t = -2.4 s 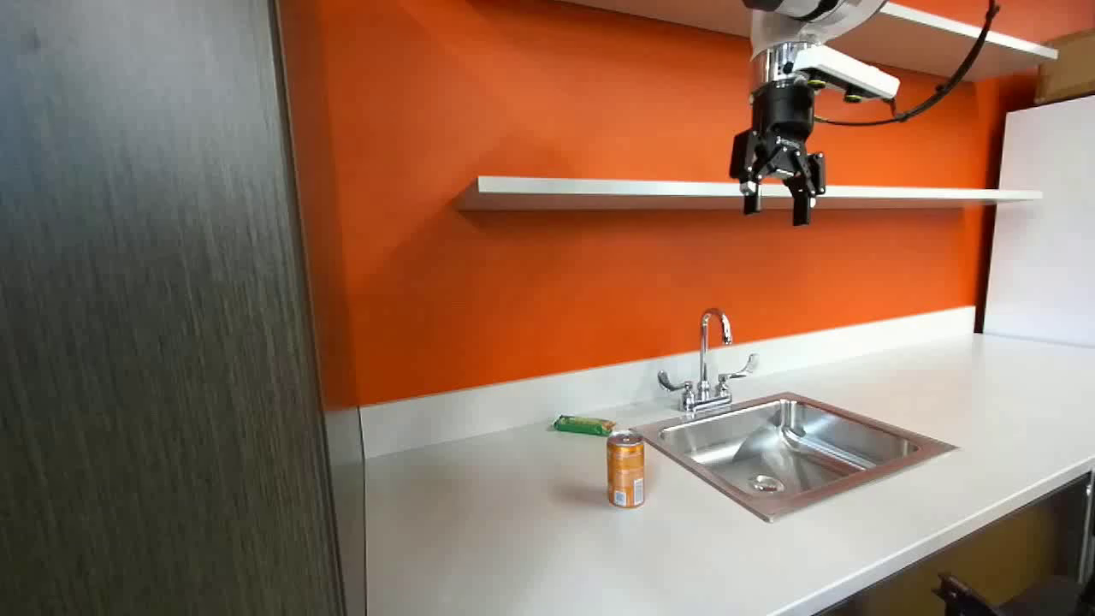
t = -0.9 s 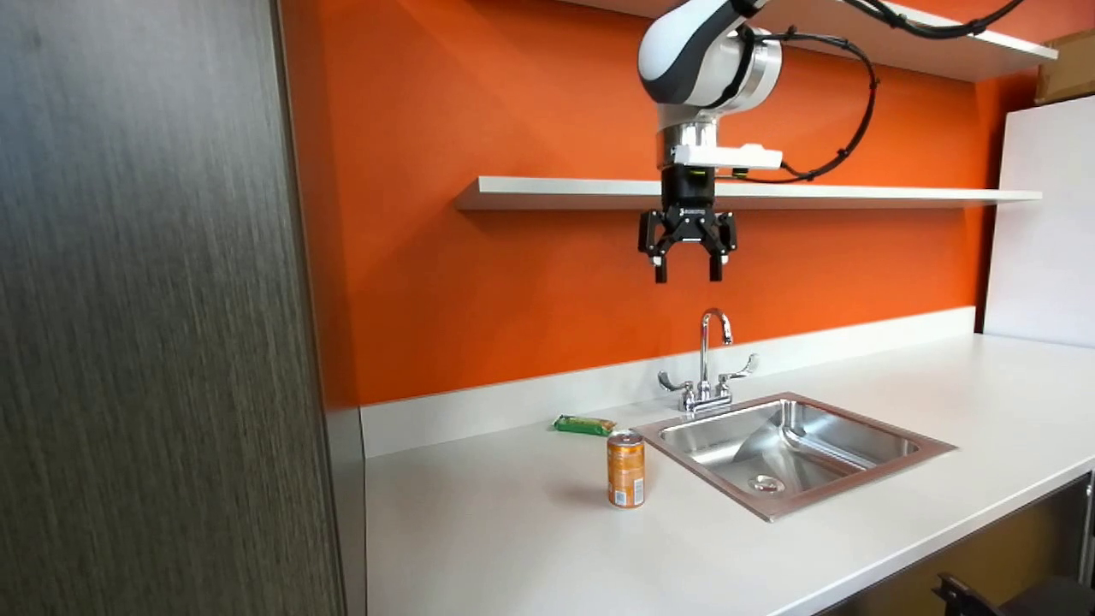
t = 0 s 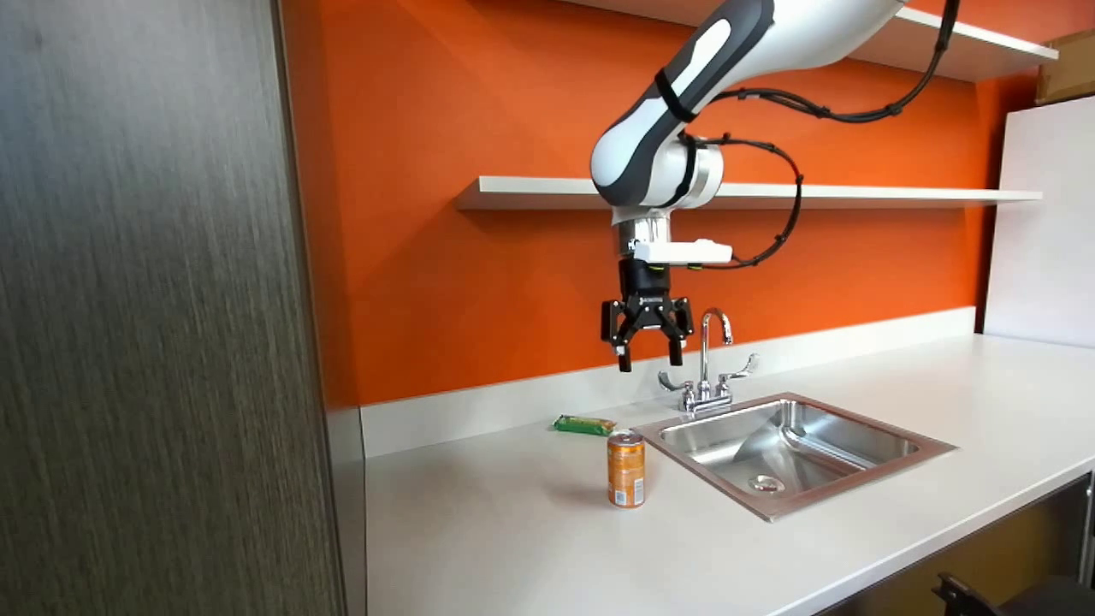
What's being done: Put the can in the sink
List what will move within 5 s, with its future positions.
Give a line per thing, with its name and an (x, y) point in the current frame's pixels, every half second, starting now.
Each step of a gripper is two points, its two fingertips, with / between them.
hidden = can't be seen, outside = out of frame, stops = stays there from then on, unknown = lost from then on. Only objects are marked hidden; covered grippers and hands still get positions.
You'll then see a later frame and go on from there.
gripper: (675, 364)/(630, 371) (661, 392)/(618, 398) (650, 407)/(607, 413) (648, 420)/(606, 427) (656, 428)/(613, 438) (654, 435)/(612, 447) (650, 439)/(608, 452) (650, 446)/(608, 459) (649, 453)/(606, 466) (647, 456)/(606, 469) (642, 462)/(613, 470)

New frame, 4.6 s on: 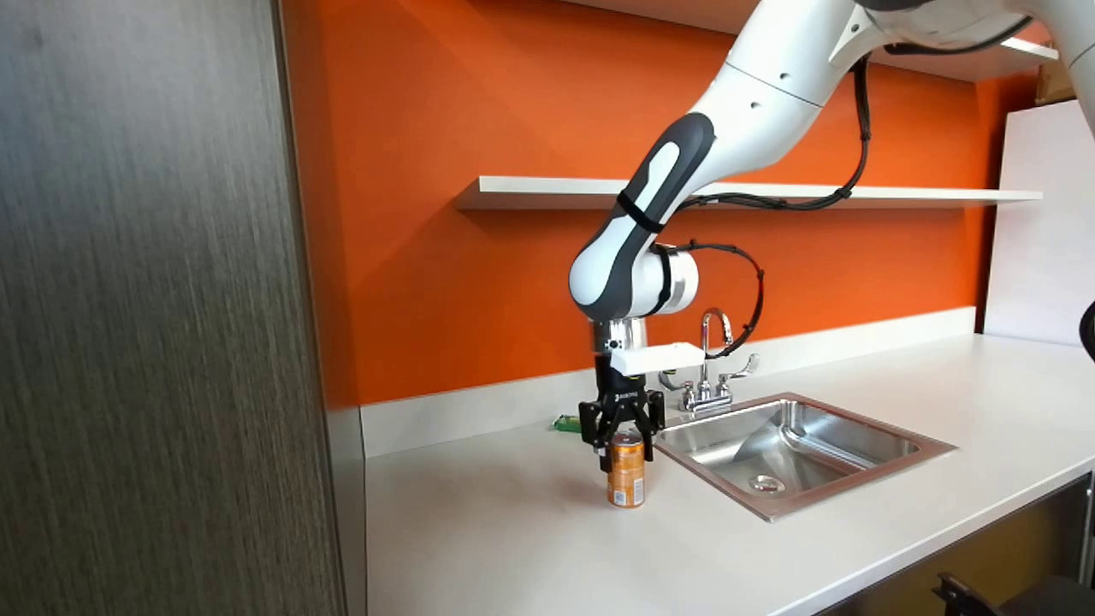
orange soda can: (626, 469) (621, 467) (618, 443) (637, 391) (667, 384) (704, 400) (740, 417) (745, 438) (744, 460) (749, 472) (749, 475)
gripper: (646, 459)/(609, 470) (642, 461)/(613, 470) (638, 438)/(609, 445) (650, 385)/(620, 389) (707, 361)/(675, 360) (772, 372)/(738, 367) (773, 409)/(739, 404) (765, 440)/(732, 435) (763, 461)/(731, 457) (768, 471)/(736, 467) (768, 474)/(737, 470)

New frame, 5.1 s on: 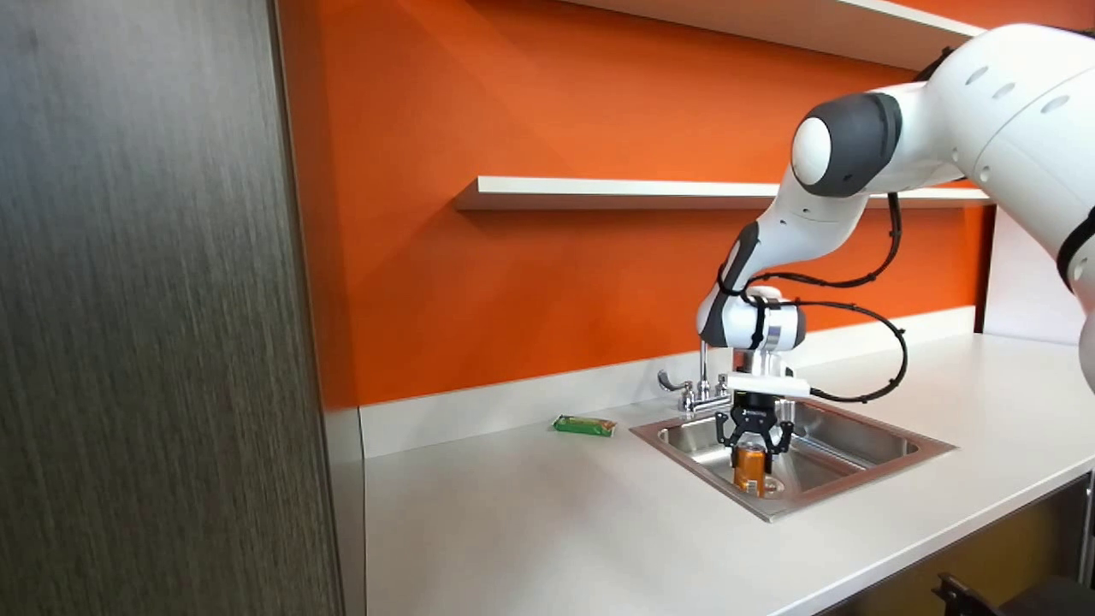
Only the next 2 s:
gripper: (768, 474)/(737, 469) (774, 468)/(729, 462) (774, 441)/(727, 435) (787, 406)/(741, 405) (798, 402)/(752, 404)

